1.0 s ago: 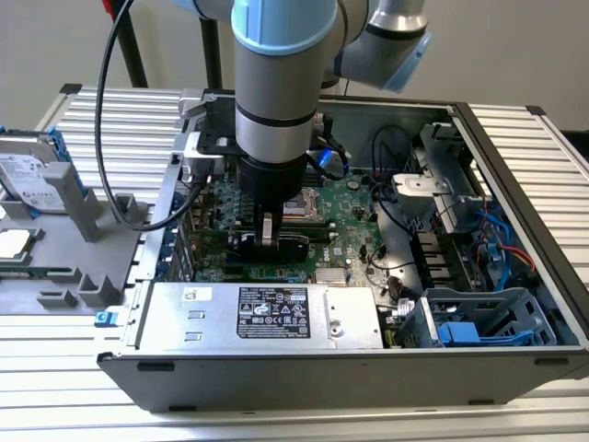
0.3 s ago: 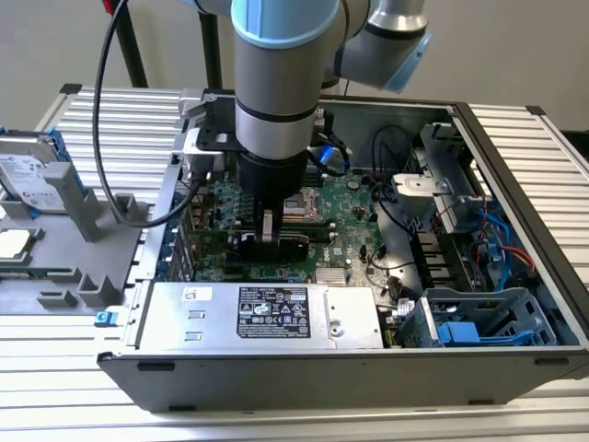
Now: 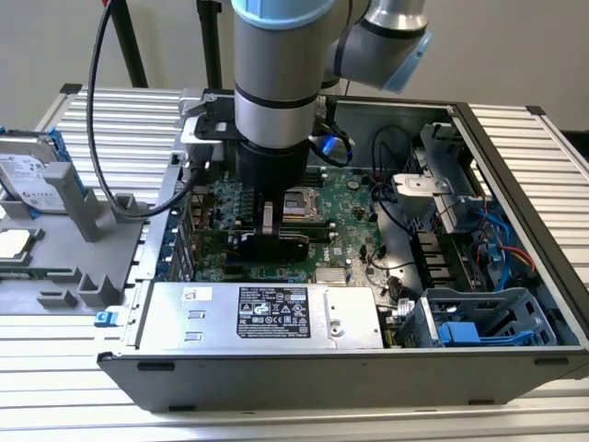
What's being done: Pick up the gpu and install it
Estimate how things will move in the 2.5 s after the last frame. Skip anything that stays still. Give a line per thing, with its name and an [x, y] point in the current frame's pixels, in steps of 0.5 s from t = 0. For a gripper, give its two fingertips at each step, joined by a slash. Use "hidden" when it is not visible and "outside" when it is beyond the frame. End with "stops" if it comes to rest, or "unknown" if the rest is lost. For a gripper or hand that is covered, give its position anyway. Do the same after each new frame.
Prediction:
gripper: [265, 214]/[262, 264] [265, 203]/[263, 253] [264, 232]/[264, 232] stops

